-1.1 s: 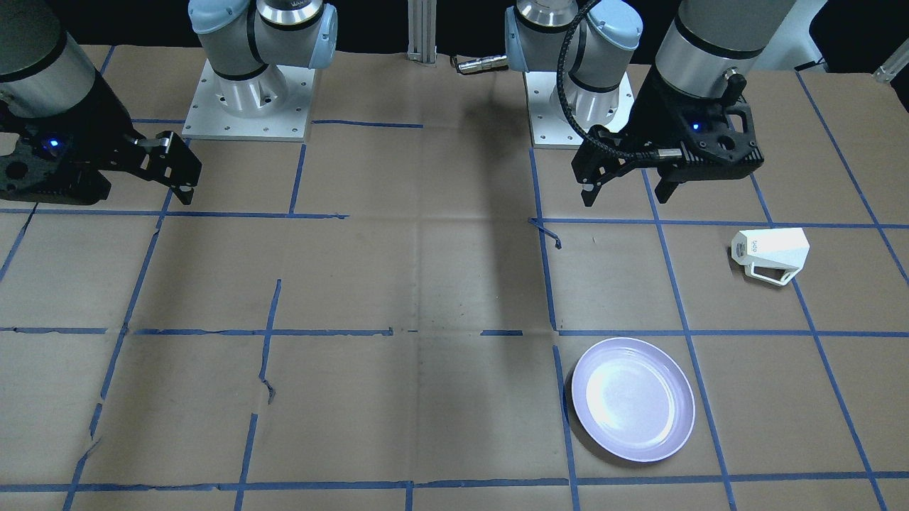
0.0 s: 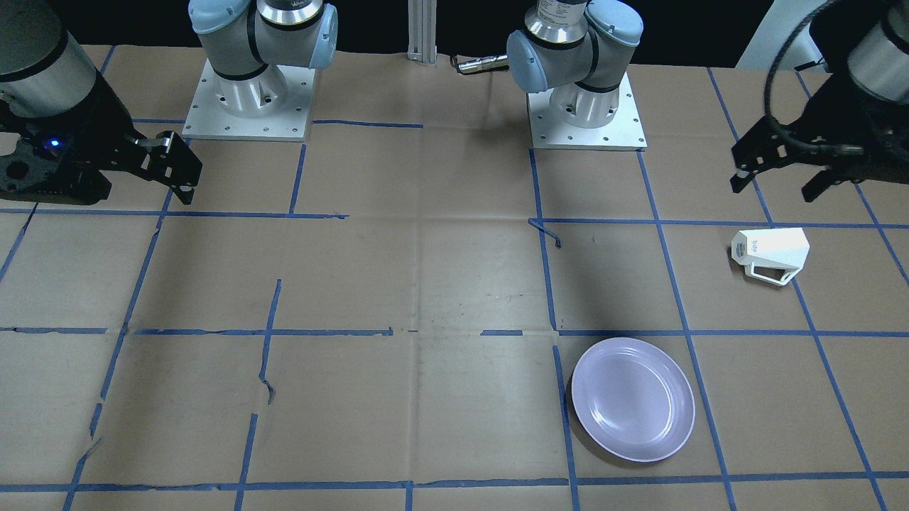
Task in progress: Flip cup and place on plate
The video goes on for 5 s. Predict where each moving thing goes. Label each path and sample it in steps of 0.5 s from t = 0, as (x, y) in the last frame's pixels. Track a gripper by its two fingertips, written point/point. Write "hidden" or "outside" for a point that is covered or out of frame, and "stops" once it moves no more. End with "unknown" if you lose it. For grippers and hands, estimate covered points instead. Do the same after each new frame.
white faceted cup: (770, 254) (770, 254) (770, 254) (770, 253) (769, 251) (769, 249) (758, 255) (744, 265) (730, 274) (686, 339) (660, 363)
robot's left gripper: (799, 198)/(734, 190) (872, 217)/(821, 202) (867, 245)/(836, 229) (823, 253)/(804, 236) (792, 249)/(782, 233) (786, 238)/(782, 231) (796, 225)/(795, 224) (770, 212)/(769, 211) (722, 244)/(720, 244) (669, 313)/(666, 312) (638, 343)/(636, 342)

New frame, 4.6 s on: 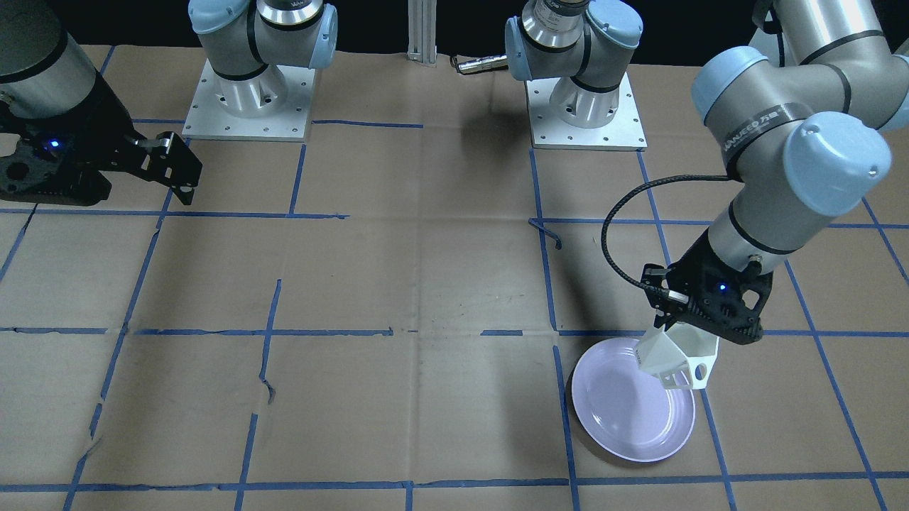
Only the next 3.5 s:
white faceted cup: (677, 352) (656, 365) (639, 374) stops
robot's left gripper: (661, 322)/(659, 321) (636, 345)/(634, 344) (625, 350)/(623, 349) (635, 359)/(609, 346) (653, 342)/(597, 321) (645, 253)/(578, 245) (652, 202)/(581, 198) (646, 206)/(574, 200)

